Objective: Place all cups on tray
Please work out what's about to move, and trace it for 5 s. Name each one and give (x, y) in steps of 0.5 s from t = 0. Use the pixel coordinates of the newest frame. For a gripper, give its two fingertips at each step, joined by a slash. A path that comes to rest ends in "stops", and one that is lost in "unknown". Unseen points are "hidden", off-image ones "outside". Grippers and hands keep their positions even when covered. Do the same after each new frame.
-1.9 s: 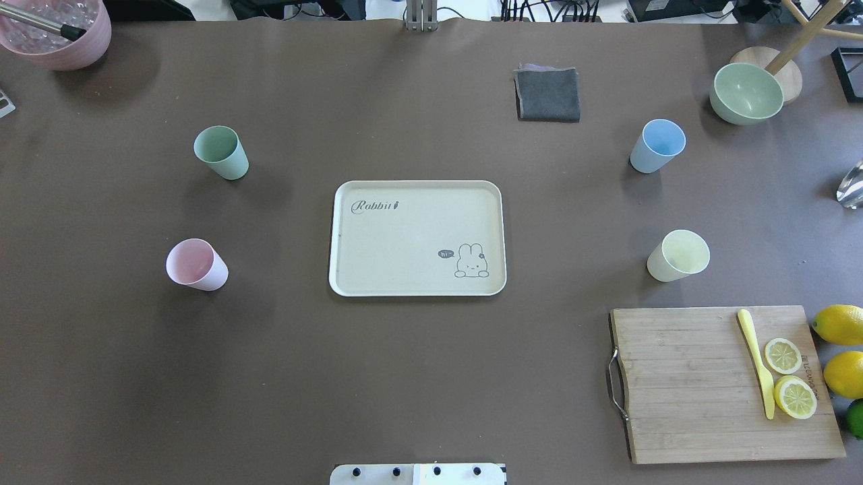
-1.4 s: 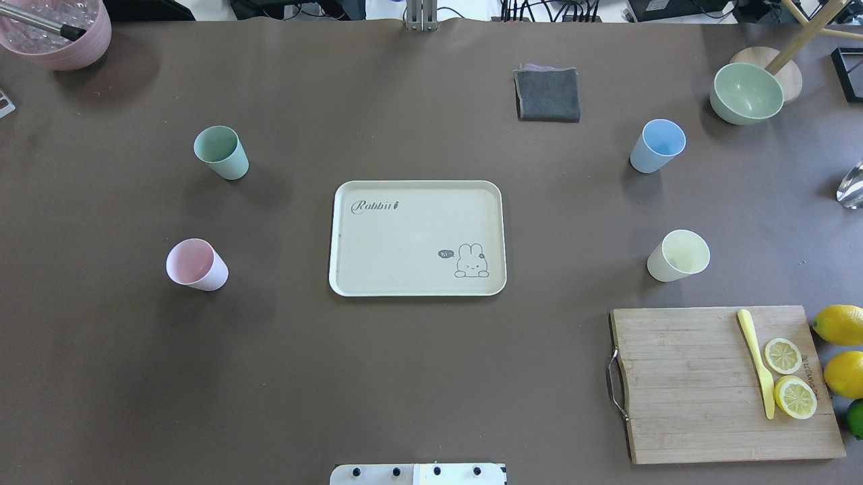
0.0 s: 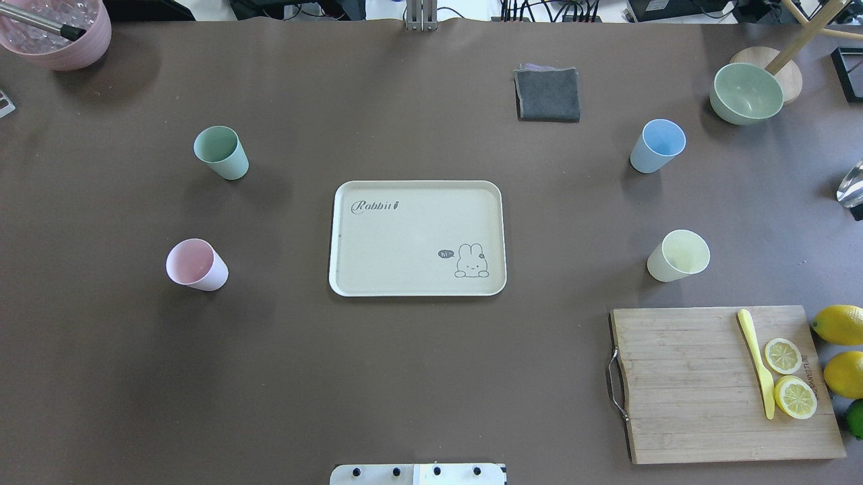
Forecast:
pink cup: (197, 264) (197, 264) (197, 264) (197, 264) (197, 264) (197, 264) (199, 264) (250, 246) (323, 249) (350, 253) (355, 252)
pale yellow cup: (678, 255) (678, 255) (678, 255) (678, 255) (639, 245) (581, 231) (523, 224) (487, 244) (480, 258) stops
robot's left gripper: outside outside outside/(44, 210) (36, 228)/(91, 225) (76, 248)/(130, 247) (137, 261)/(187, 259) (164, 266)/(184, 265) (226, 246)/(228, 246) (307, 249)/(309, 249) (337, 254)/(340, 254) (314, 238)/(348, 233)
robot's right gripper: (856, 217)/outside (763, 229)/(805, 225) (708, 246)/(751, 241) (690, 255)/(728, 249) (689, 254)/(700, 252) (636, 220)/(638, 220) (536, 229)/(537, 229) (501, 250)/(503, 250) (495, 246)/(512, 247) (560, 173)/(609, 175) (659, 126)/(707, 124)

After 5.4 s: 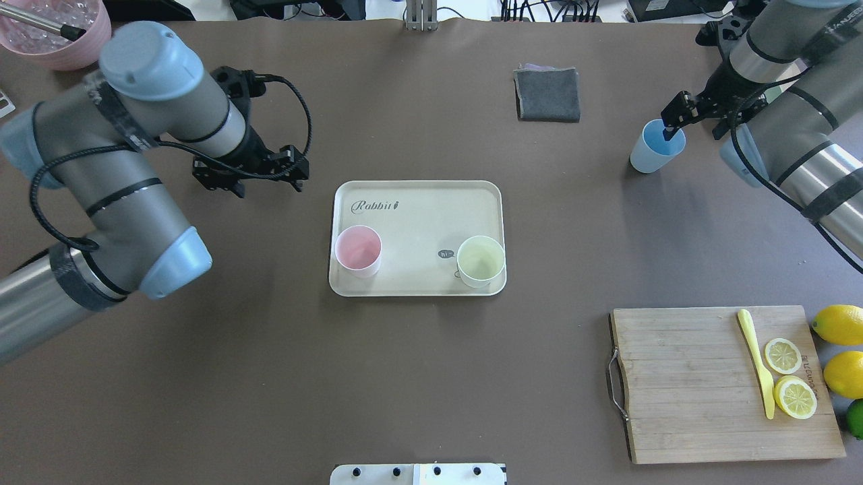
blue cup: (657, 145) (657, 145) (569, 148) (495, 180) (479, 199) (473, 207) stops
green cup: hidden (221, 152) (221, 152) (221, 152) (261, 146) (323, 158) (358, 187) (365, 198) stops
robot's left gripper: (248, 193)/(300, 188) (158, 145)/(210, 148) (155, 138)/(205, 141) (180, 147)/(209, 149) (228, 146)/(230, 146) (306, 160)/(308, 160) (344, 201)/(346, 200) (254, 167)/(298, 163) (32, 121)/(91, 132) outside outside
robot's right gripper: (666, 138)/(713, 137) (663, 153)/(686, 153) (592, 147)/(594, 147) (511, 188)/(512, 188) (492, 213)/(495, 213) (483, 193)/(516, 198) (547, 157)/(595, 163) (616, 141)/(663, 146) (720, 143)/(766, 140) (813, 159)/(860, 152) (850, 160)/outside

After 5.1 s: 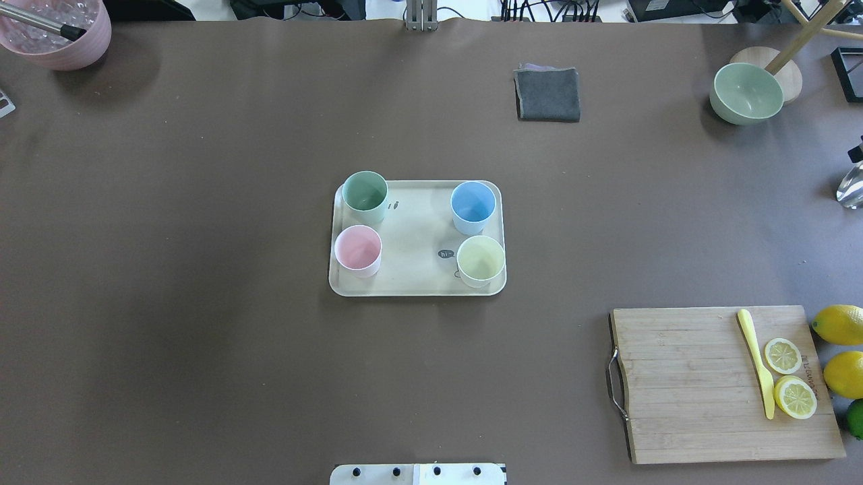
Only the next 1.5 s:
robot's right gripper: (853, 160)/outside (859, 161)/outside outside outside

